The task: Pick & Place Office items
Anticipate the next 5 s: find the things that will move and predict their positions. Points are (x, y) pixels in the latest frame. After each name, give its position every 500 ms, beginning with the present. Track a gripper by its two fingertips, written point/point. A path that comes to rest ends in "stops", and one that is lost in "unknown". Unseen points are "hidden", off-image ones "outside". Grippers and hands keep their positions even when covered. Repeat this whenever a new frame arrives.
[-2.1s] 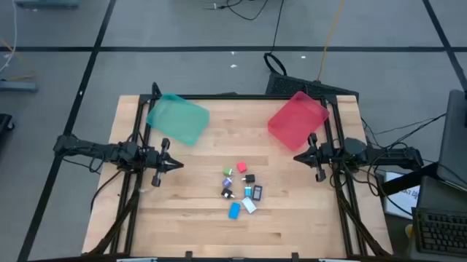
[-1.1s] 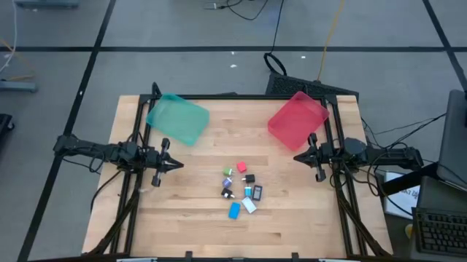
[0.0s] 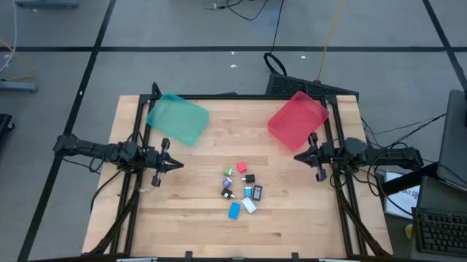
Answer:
black USB wall charger: (250, 178) (250, 178) (250, 178) (250, 178) (250, 178) (250, 179) (250, 179) (248, 173) (244, 164) (243, 160) (242, 156)
robot's left gripper: (184, 165)/(184, 166) (170, 147)/(170, 148) (178, 138)/(179, 139) (183, 143)/(183, 150) (191, 149)/(192, 161) (195, 153)/(195, 164) (195, 153)/(195, 164) (195, 152)/(195, 162) (199, 152)/(199, 161) (221, 149)/(223, 157) (239, 146)/(243, 154)
robot's right gripper: (292, 160)/(292, 160) (295, 156)/(295, 156) (296, 152)/(296, 152) (284, 160)/(282, 149) (252, 179)/(251, 168) (250, 184)/(249, 174) (249, 182)/(248, 173) (247, 176)/(246, 170) (241, 162)/(241, 155) (238, 155)/(239, 149) (239, 155)/(241, 149)

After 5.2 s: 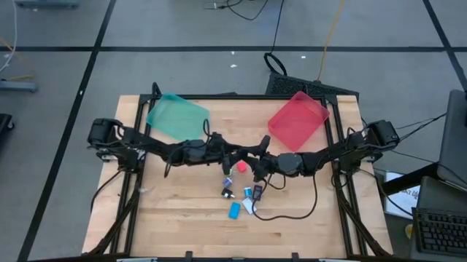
black USB wall charger: (242, 154) (240, 150) (226, 139) (205, 131) (193, 125) (182, 120) hidden hidden hidden hidden hidden
robot's left gripper: (243, 147)/(246, 154) (245, 148)/(246, 152) (228, 134)/(231, 140) (200, 126)/(204, 131) (192, 122)/(197, 126) (182, 117)/(187, 120) (171, 112)/(177, 113) (167, 113)/(173, 114) (167, 113)/(174, 114) (174, 112)/(186, 116) (176, 120)/(182, 128)
robot's right gripper: (239, 155)/(240, 149) (239, 156)/(241, 147) (249, 149)/(253, 140) (263, 150)/(264, 143) (279, 143)/(280, 137) (285, 143)/(286, 138) stops

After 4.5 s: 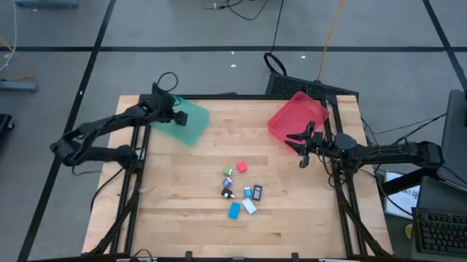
pink USB wall charger: (242, 167) (242, 167) (242, 167) (242, 167) (242, 167) (242, 167) (242, 167) (242, 167) (242, 166) (242, 160) (240, 157)
robot's left gripper: (174, 112)/(186, 116) (176, 120)/(182, 128) (178, 135)/(181, 148) (183, 144)/(185, 158) (178, 139)/(179, 154) (179, 137)/(182, 151) (178, 136)/(182, 149) (178, 135)/(182, 149) (178, 136)/(181, 148) (178, 135)/(181, 148) (177, 133)/(179, 145)
robot's right gripper: (285, 142)/(286, 137) (285, 142)/(286, 137) (285, 142)/(285, 137) (285, 142)/(285, 138) (283, 150)/(283, 145) (267, 164)/(267, 159) (239, 169)/(240, 164) (239, 170)/(244, 158) (239, 172)/(244, 161) (240, 164)/(244, 157) (241, 159)/(244, 154)

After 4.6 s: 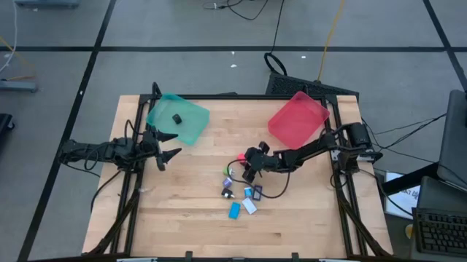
pink USB wall charger: (242, 159) (239, 157) (237, 155) (236, 155) (235, 154) (231, 151) (224, 144) (214, 137) (200, 132) (186, 128) (177, 120)
robot's left gripper: (178, 135)/(181, 148) (177, 133)/(179, 144) (183, 144)/(181, 156) (201, 147)/(201, 158) (224, 147)/(227, 156) (235, 147)/(239, 156) (236, 148)/(237, 154) (209, 130)/(212, 137) (190, 128)/(194, 134) (184, 125)/(188, 130) (171, 114)/(177, 117)
robot's right gripper: (241, 162)/(244, 156) (240, 158)/(243, 152) (239, 160)/(239, 153) (237, 169)/(235, 162) (236, 158)/(236, 151) (236, 157)/(237, 150) (236, 158)/(237, 149) (249, 157)/(251, 145) (274, 153)/(275, 145) (283, 156)/(284, 151) (284, 155)/(285, 151)

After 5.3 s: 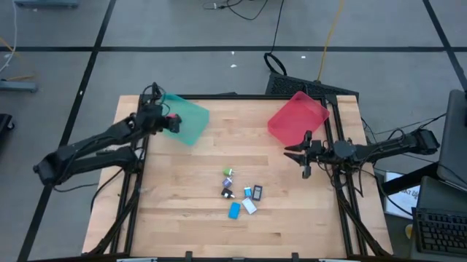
blue and white USB wall charger: (248, 191) (248, 191) (248, 191) (248, 191) (248, 191) (248, 191) (248, 191) (248, 191) (246, 182) stops
robot's left gripper: (169, 117)/(175, 118) (162, 122)/(169, 123) (162, 123)/(170, 125) (164, 111)/(171, 112) (185, 128)/(189, 132) (191, 153)/(191, 161) (184, 147)/(186, 157) stops
robot's right gripper: (284, 152)/(285, 148) (284, 152)/(284, 148) (284, 152)/(284, 149) (284, 152)/(284, 149) (284, 152)/(284, 149) (279, 159)/(279, 155) (258, 166)/(259, 160) (247, 196)/(245, 183) (250, 184)/(249, 172) (246, 189)/(246, 177) (239, 185)/(239, 173)

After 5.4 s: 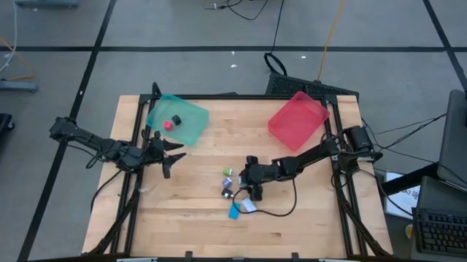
blue and white USB wall charger: (243, 181) (246, 171) (250, 161) (249, 158) (248, 158) (249, 160) (250, 161) (249, 161) (238, 149) (210, 124) (194, 110)
robot's left gripper: (184, 145)/(186, 153) (184, 146)/(186, 152) (184, 145)/(186, 152) (196, 142)/(199, 149) (218, 145)/(221, 155) (248, 152)/(250, 169) (251, 155)/(253, 168) (251, 158)/(252, 165) (239, 147)/(241, 153) (205, 120)/(209, 124) (193, 107)/(197, 109)
robot's right gripper: (239, 187)/(238, 175) (240, 184)/(240, 178) (247, 165)/(247, 159) (247, 159)/(248, 153) (247, 161)/(247, 155) (249, 164)/(248, 157) (249, 166)/(249, 159) (250, 169)/(249, 159) (260, 168)/(258, 157) (267, 158)/(267, 148) (267, 158)/(267, 148)

